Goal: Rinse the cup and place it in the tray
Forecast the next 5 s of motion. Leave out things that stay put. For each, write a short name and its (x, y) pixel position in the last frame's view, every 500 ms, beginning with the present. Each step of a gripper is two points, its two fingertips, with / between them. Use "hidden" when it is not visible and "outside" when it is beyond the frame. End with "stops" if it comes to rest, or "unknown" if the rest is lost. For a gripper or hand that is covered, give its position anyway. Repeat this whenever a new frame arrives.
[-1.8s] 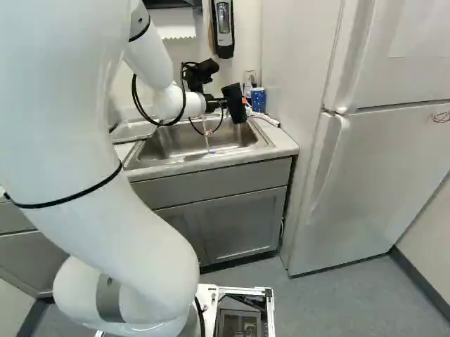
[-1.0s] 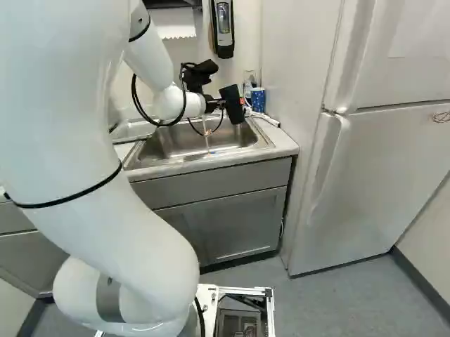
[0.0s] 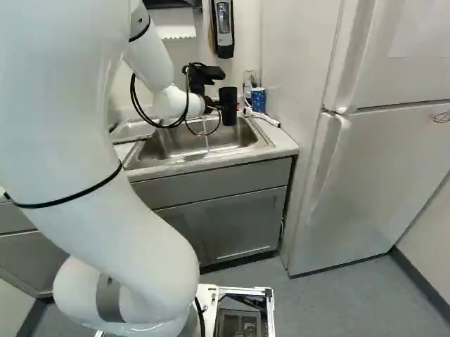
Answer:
dark blue cup: (229, 105) (224, 106) (219, 107) (217, 107) (216, 113) (215, 119) (211, 124) (206, 124) stops
black robot gripper: (226, 102)/(236, 107) (219, 103)/(233, 109) (214, 104)/(229, 110) (210, 105)/(225, 110) (209, 111)/(224, 115) (208, 117)/(224, 120) (204, 121)/(220, 124) (198, 122)/(215, 123) stops

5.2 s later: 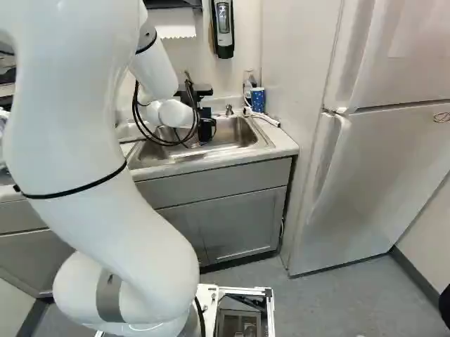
dark blue cup: (205, 124) (205, 124) (205, 124) (205, 124) (205, 124) (205, 124) (203, 124) (195, 124) (188, 124) (178, 119) (174, 112)
black robot gripper: (197, 122)/(214, 123) (197, 122)/(214, 123) (197, 122)/(214, 123) (197, 122)/(214, 123) (197, 122)/(214, 123) (197, 122)/(214, 123) (195, 122)/(212, 123) (188, 122)/(205, 122) (180, 122)/(198, 122) (171, 117)/(188, 116) (167, 110)/(184, 109)

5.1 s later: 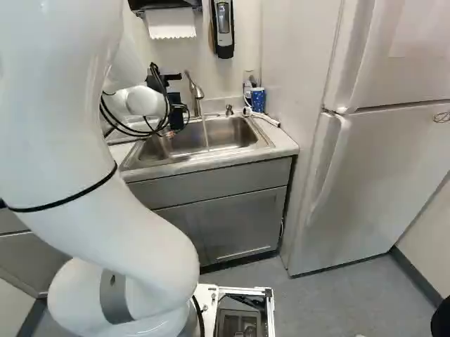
dark blue cup: (174, 111) (169, 103) (160, 99) stops
black robot gripper: (166, 109)/(184, 107) (161, 102)/(179, 100) (152, 98)/(170, 96) (150, 98)/(169, 97) (148, 98)/(167, 97) (148, 97)/(166, 100) (148, 95)/(166, 103) (150, 91)/(164, 105) (153, 89)/(162, 107) (155, 88)/(160, 107) (157, 88)/(157, 107)

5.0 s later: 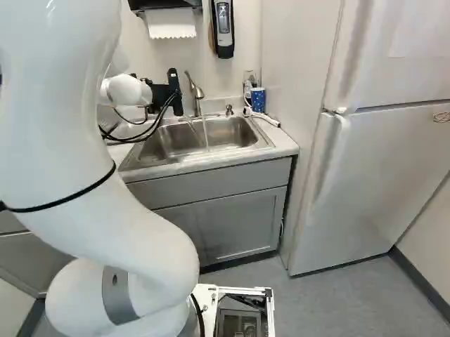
black robot gripper: (157, 88)/(157, 107) (159, 88)/(155, 107) (160, 88)/(153, 106) (161, 88)/(153, 106) (160, 88)/(153, 106) (158, 88)/(156, 107) (156, 88)/(158, 107) (154, 88)/(161, 107) (153, 89)/(162, 107) (150, 92)/(165, 105) (148, 95)/(166, 102)

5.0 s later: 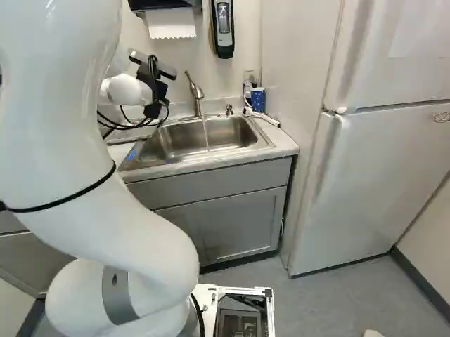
dark blue cup: (155, 100) (155, 99) (153, 99) (145, 100) (139, 104) (136, 112) (135, 113) stops
black robot gripper: (148, 95)/(166, 102) (148, 97)/(166, 98) (145, 98)/(164, 96) (137, 99)/(156, 96) (130, 103)/(149, 100) (127, 110)/(146, 107) (128, 111)/(149, 108) (128, 112)/(152, 109) (128, 112)/(154, 109) (126, 106)/(153, 104) (124, 102)/(151, 99)

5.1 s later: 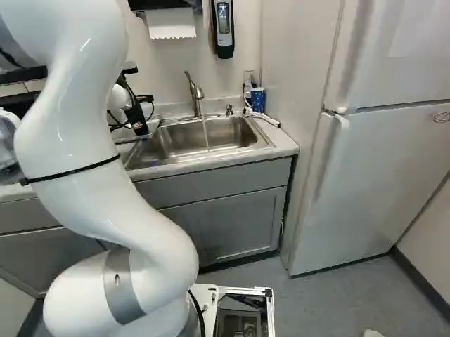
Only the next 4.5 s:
black robot gripper: (124, 101)/(151, 98) (122, 95)/(150, 92) (121, 87)/(149, 84) (124, 79)/(153, 77) (133, 72)/(162, 71) (143, 64)/(171, 63) (152, 59)/(180, 58) (160, 58)/(187, 58) (161, 60)/(188, 60) (161, 61)/(188, 61)

